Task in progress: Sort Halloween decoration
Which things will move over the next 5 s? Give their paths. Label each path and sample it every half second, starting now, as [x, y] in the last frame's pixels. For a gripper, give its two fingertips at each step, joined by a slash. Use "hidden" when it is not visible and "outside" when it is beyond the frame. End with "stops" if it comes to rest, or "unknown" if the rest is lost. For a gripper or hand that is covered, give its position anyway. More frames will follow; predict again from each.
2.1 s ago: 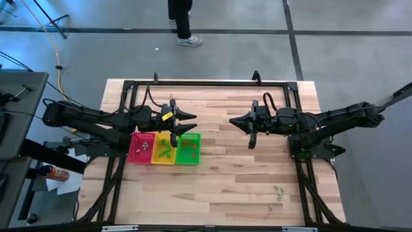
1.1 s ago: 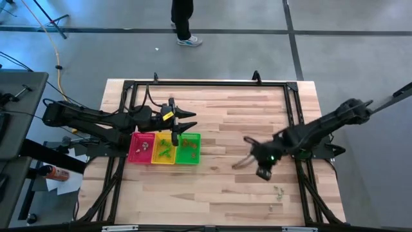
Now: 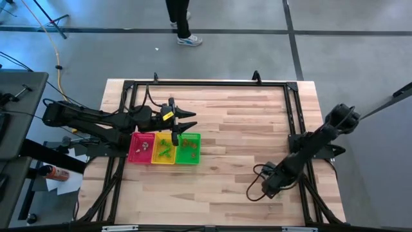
small pale skull decoration: hidden hidden hidden hidden [223, 120] [221, 122] [220, 122] [214, 128] [180, 144] [149, 146] [144, 146]
robot's left gripper: [196, 115]/[197, 122] [196, 116]/[197, 123] [194, 111]/[195, 119] [186, 106]/[187, 113] [188, 111]/[188, 118] [189, 116]/[188, 123] [189, 116]/[189, 123] [188, 109]/[188, 116] [176, 97]/[176, 105] stops
robot's right gripper: [274, 189]/[278, 185] [274, 189]/[278, 186] [276, 187]/[277, 186] [246, 162]/[246, 161] [221, 121]/[221, 120] [219, 122]/[219, 121] [219, 123]/[219, 122] [213, 128]/[213, 127] [180, 144]/[180, 144] [149, 146]/[149, 146] [145, 145]/[146, 144]

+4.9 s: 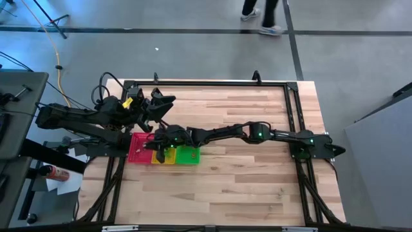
robot's left gripper: [175, 98]/[173, 103] [176, 98]/[174, 104] [176, 98]/[174, 104] [176, 98]/[174, 104] [176, 98]/[175, 105] [176, 98]/[175, 104] [176, 97]/[175, 104] [181, 102]/[181, 110] [201, 121]/[202, 128] stops
robot's right gripper: [144, 146]/[144, 145] [146, 147]/[147, 144] [144, 149]/[145, 142] [147, 135]/[147, 131] [170, 142]/[170, 141] [191, 142]/[191, 142] [214, 137]/[214, 137] [235, 135]/[235, 135] [233, 123]/[233, 123] [233, 123]/[233, 123] [233, 126]/[233, 126]

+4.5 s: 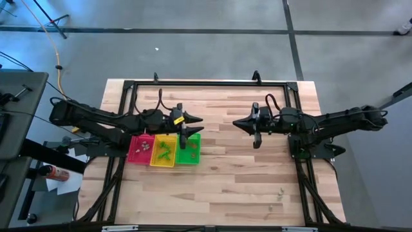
small pale skull decoration: [282, 191] [282, 191] [282, 191] [282, 191] hidden hidden hidden hidden [228, 141] [221, 121] [220, 117]
robot's left gripper: [203, 121]/[204, 128] [203, 121]/[204, 128] [203, 121]/[204, 128] [203, 121]/[204, 128] [203, 121]/[204, 128] [203, 121]/[204, 128] [203, 121]/[204, 128] [200, 116]/[201, 123] [189, 108]/[190, 115] [191, 112]/[191, 119] [191, 113]/[192, 120]
robot's right gripper: [233, 123]/[233, 123] [233, 126]/[233, 126] [265, 168]/[268, 165] [279, 184]/[284, 183] [280, 190]/[286, 190] [280, 191]/[285, 191] [282, 189]/[284, 189] [273, 178]/[273, 177] [235, 151]/[235, 151] [219, 117]/[219, 116] [219, 117]/[219, 117]

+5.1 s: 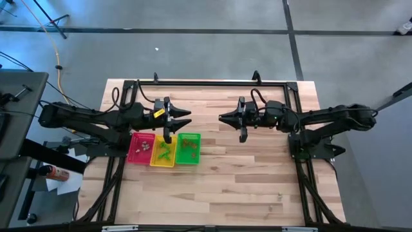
small pale skull decoration: [220, 117] [197, 126] [175, 134] [153, 142] [148, 145] [149, 144] [148, 142] [150, 150] stops
robot's left gripper: [191, 113]/[192, 120] [188, 107]/[188, 114] [176, 97]/[175, 104] stops
robot's right gripper: [219, 117]/[219, 117] [215, 122]/[215, 122] [181, 136]/[181, 136] [153, 143]/[153, 142] [149, 145]/[149, 144] [149, 143]/[149, 143] [149, 142]/[149, 140] [148, 143]/[150, 138] [147, 137]/[148, 133] [148, 135]/[148, 134] [168, 138]/[168, 138]

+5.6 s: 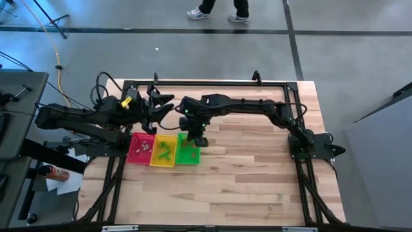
robot's left gripper: [174, 96]/[174, 104] [175, 94]/[176, 101] [173, 94]/[174, 101] [183, 103]/[185, 110] [194, 114]/[195, 121] [194, 115]/[195, 122] [195, 123]/[195, 123] [192, 121]/[192, 121] stops
robot's right gripper: [188, 142]/[188, 142] [199, 140]/[199, 140] [216, 139]/[216, 139] [231, 128]/[231, 128] [226, 118]/[226, 118] [226, 118]/[226, 118] [226, 119]/[226, 119] [226, 118]/[226, 118] [244, 170]/[246, 167] [261, 208]/[267, 207] [272, 220]/[280, 219]

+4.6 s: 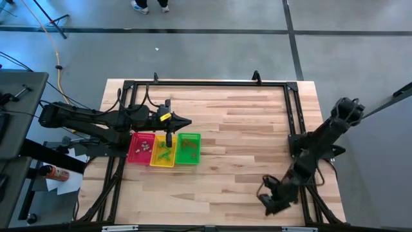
small pale skull decoration: hidden hidden hidden hidden hidden hidden hidden [216, 144] [209, 119] [209, 122] [198, 129]
robot's right gripper: [266, 215]/[273, 214] [270, 217]/[278, 216] [268, 212]/[276, 212] [266, 207]/[272, 207] [269, 208]/[272, 208] [270, 209]/[270, 209] [245, 184]/[245, 183] [213, 143]/[213, 143] [209, 120]/[209, 120] stops

